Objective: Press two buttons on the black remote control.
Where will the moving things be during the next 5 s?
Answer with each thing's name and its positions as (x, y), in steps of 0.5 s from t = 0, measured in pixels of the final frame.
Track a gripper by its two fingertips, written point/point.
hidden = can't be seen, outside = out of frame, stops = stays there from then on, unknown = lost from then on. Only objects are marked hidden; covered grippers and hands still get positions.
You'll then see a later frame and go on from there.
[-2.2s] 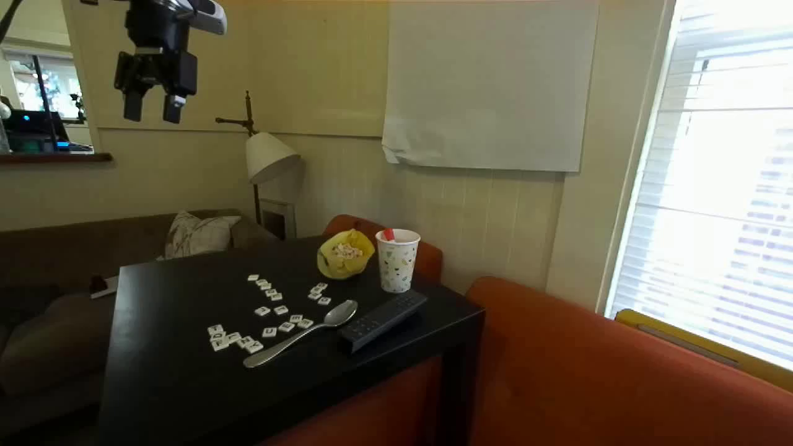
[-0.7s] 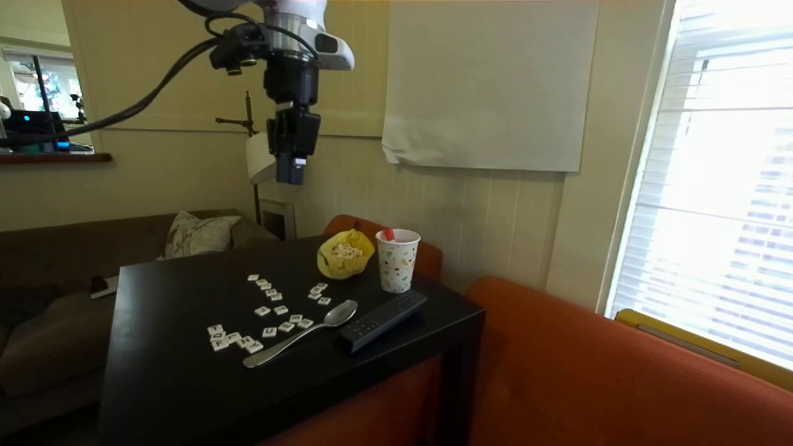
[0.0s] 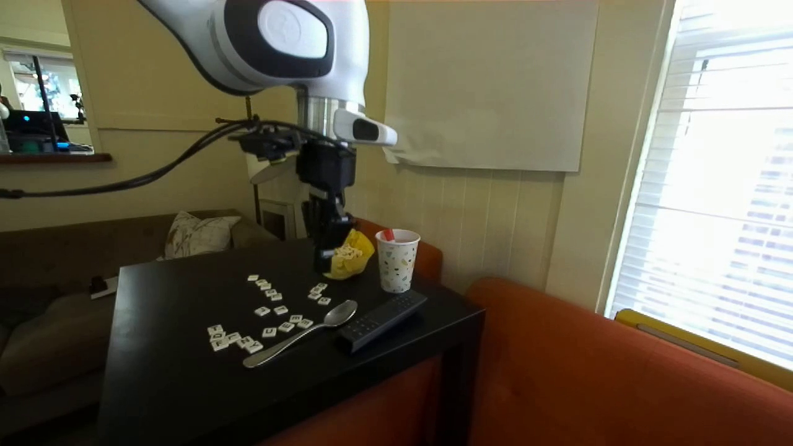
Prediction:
gripper: (323, 272)/(323, 272) (320, 295)/(320, 295) (319, 296)/(319, 296) (321, 307)/(321, 307) (325, 319)/(325, 319) (336, 326)/(336, 326) (342, 334)/(341, 334) stops

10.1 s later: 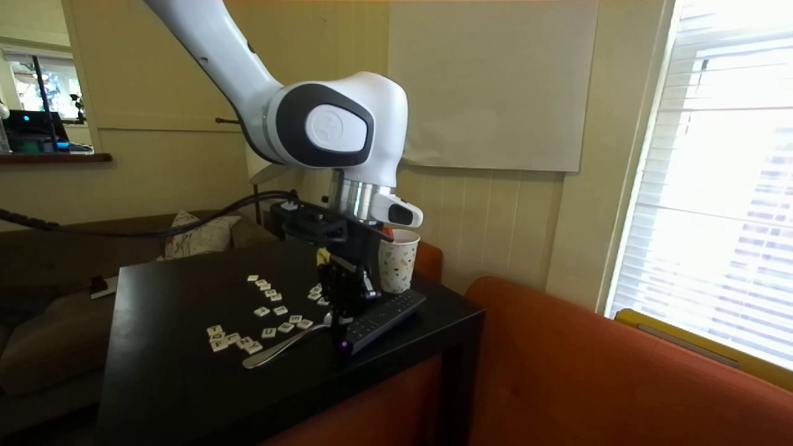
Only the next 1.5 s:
gripper: (338, 338)/(338, 337) (339, 337)/(339, 336) (336, 295)/(334, 293) (286, 252)/(278, 230)

